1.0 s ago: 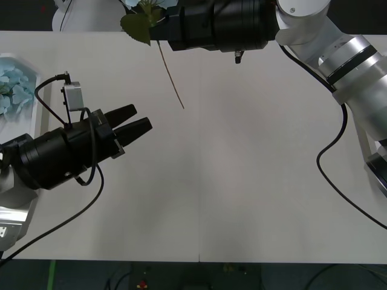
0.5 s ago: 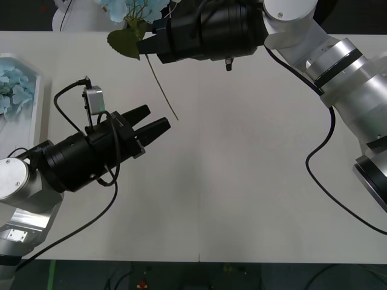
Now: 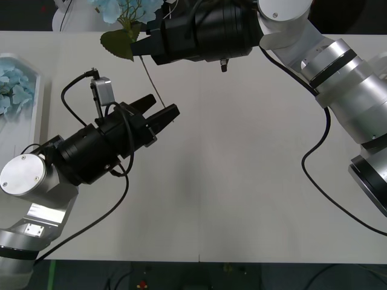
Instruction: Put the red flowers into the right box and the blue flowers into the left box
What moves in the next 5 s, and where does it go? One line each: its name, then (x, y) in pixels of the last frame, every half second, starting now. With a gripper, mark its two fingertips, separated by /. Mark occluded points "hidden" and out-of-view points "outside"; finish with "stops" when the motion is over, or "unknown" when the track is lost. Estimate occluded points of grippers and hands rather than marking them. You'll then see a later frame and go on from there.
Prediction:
blue flower with green leaf: (134, 40) (134, 40) (134, 40) (106, 41) (62, 45) hidden hidden hidden hidden hidden hidden
robot's left gripper: (175, 107)/(155, 98) (176, 97)/(164, 93) (169, 94)/(169, 94) (169, 94)/(169, 94) (121, 95)/(121, 95) (34, 102)/(34, 102) outside outside outside outside (68, 90)/(50, 90)
robot's right gripper: (131, 47)/(132, 47) (131, 46)/(131, 46) (131, 46)/(131, 46) (125, 49)/(141, 46) (130, 55)/(151, 46) (227, 86)/(226, 57) (282, 101)/(279, 72) (286, 97)/(283, 69) stops

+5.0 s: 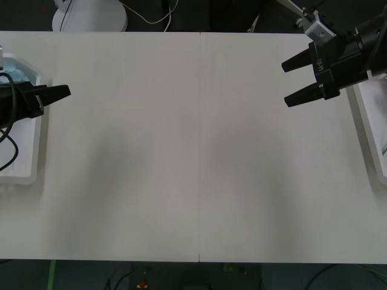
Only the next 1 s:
robot's left gripper: (68, 90)/(50, 90) (126, 126)/(115, 107) (166, 114)/(155, 90)

